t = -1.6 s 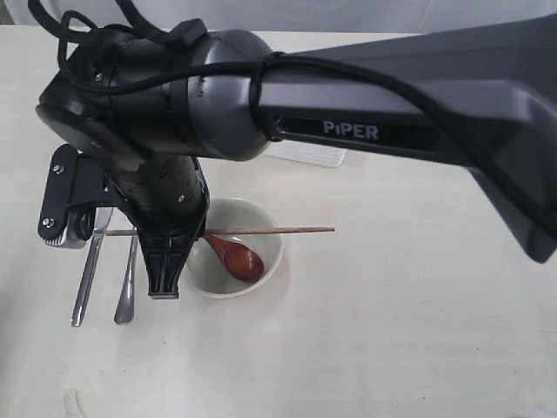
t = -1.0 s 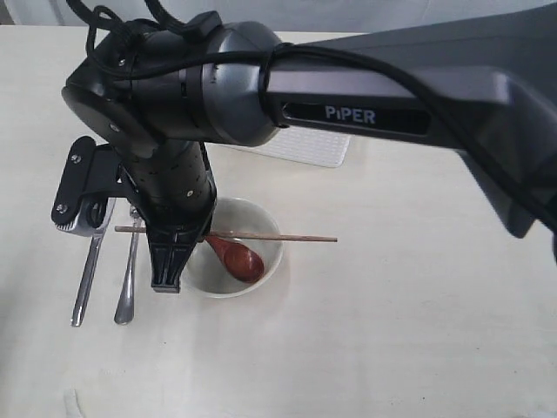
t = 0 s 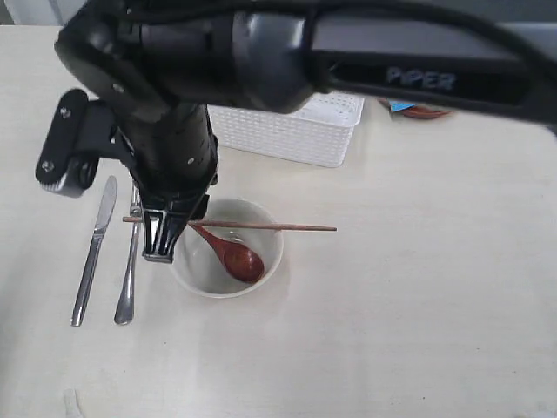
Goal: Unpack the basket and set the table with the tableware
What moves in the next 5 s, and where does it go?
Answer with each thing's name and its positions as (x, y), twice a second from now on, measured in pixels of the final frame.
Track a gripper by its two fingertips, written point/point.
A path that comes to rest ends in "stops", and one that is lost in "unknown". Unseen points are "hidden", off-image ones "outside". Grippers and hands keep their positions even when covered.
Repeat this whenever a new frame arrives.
brown wooden chopstick: hidden hidden hidden (548, 114) (551, 110) (554, 106) (438, 86) (322, 66) (246, 125) (234, 219) (224, 245)
robot's right gripper: (188, 223)/(194, 187) (385, 15)/outside outside outside outside outside outside outside (197, 126)/(199, 121) (213, 224)/(214, 219) (199, 241)/(200, 236)

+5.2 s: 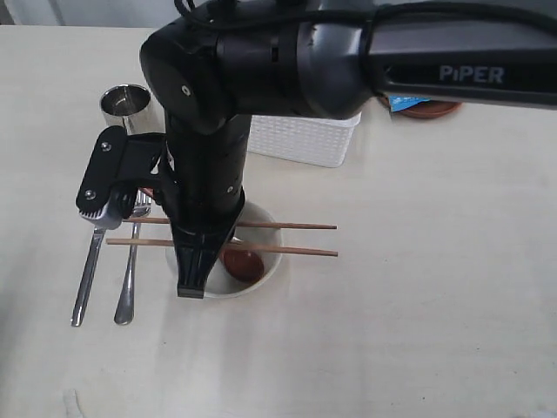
brown wooden chopstick: (222, 246) (222, 245) (223, 243) (221, 241) (220, 238) (219, 236) (220, 235) (221, 231) stops
robot's right gripper: (201, 247)/(202, 242) (203, 246)/(204, 241) (204, 246)/(204, 241) (200, 234)/(205, 204) (179, 251)/(179, 251) (133, 302)/(133, 302) (127, 290)/(127, 290) (148, 249)/(148, 249) (143, 225)/(143, 225) (178, 87)/(178, 87) (255, 69)/(278, 39)

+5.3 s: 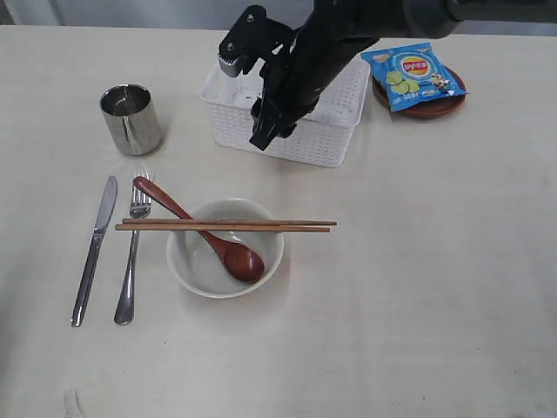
white plastic basket: (285, 103) (329, 44) (429, 20) (534, 53) (499, 76) (412, 84) (390, 83) (400, 83) (405, 105) (389, 123) (395, 128)
blue bag of chips: (413, 77) (413, 77) (413, 77) (413, 77) (391, 78) (302, 98) (266, 108) (249, 112) stops
brown wooden plate: (419, 90) (419, 90) (419, 90) (419, 90) (391, 93) (302, 113) (269, 121) (256, 125) stops
robot's right gripper: (257, 137)/(274, 110) (257, 86)/(258, 84) outside (517, 38)/(518, 38) (452, 67)/(453, 67) (353, 85)/(354, 85) (299, 90)/(300, 90) (344, 50)/(345, 50) (343, 91)/(344, 91) (327, 110)/(329, 110) (327, 122)/(328, 122)

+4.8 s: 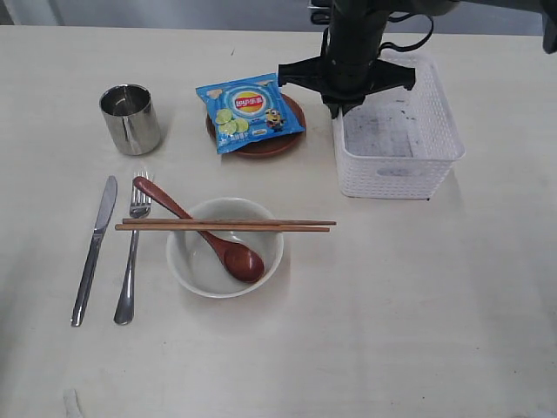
robot's right gripper: (335, 118)/(336, 118) (331, 123)/(332, 123) (322, 131)/(341, 130) (324, 37)/(351, 35) (350, 15)/(350, 15) outside outside outside outside outside outside

